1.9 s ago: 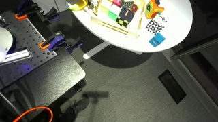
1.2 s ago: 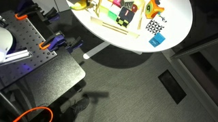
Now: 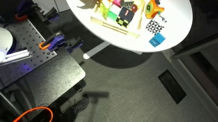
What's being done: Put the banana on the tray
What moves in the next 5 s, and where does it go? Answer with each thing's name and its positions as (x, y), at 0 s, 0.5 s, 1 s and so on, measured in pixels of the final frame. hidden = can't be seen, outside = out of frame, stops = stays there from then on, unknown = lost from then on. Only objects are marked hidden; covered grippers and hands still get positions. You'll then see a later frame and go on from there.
yellow banana: hidden hidden (99, 0) (107, 3) (108, 14) stops

